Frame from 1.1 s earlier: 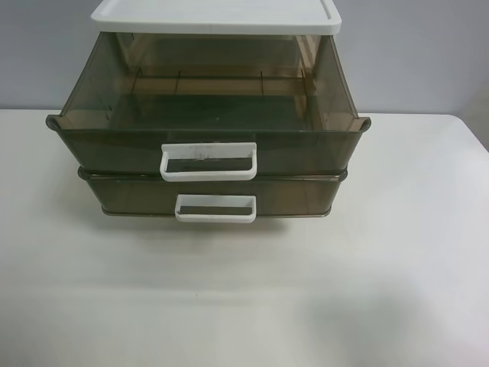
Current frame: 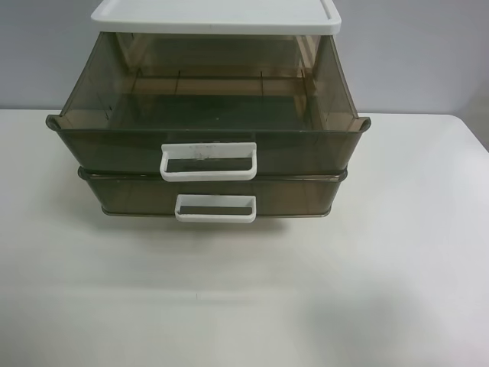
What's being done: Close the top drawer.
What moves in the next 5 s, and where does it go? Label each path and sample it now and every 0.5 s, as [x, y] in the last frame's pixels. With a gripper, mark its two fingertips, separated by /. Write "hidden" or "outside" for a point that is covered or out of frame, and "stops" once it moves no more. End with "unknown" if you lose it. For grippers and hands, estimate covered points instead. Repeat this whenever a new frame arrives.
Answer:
smoky translucent drawer with white handle: [209, 109] [209, 109] [209, 109] [209, 109] [209, 109] [209, 109] [209, 109] [209, 108] [210, 104] [212, 91] [213, 81]
black robot gripper: outside outside [409, 202]/[450, 113] [320, 245]/[340, 126] [280, 272]/[288, 162] [248, 287]/[246, 186] [243, 254]/[243, 163] [228, 244]/[231, 156] [215, 235]/[220, 150] [216, 199]/[223, 122] [218, 171]/[227, 98]

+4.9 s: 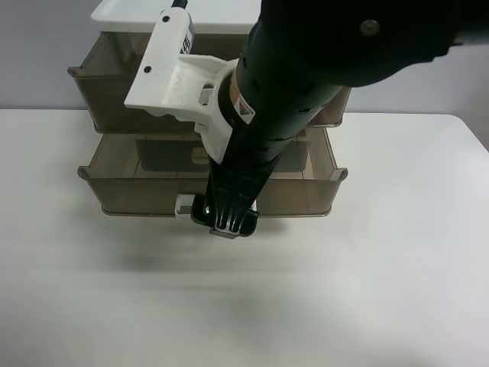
smoky translucent drawer with white handle: [213, 83] [214, 74] [215, 67] [217, 62] stops
black robot gripper: [219, 174]/[228, 101] [208, 152]/[219, 83] [202, 133]/[215, 69] [209, 120]/[222, 58] [211, 117]/[225, 57] [207, 120]/[220, 53] [226, 151]/[252, 58] [342, 107]/[384, 7] outside outside outside

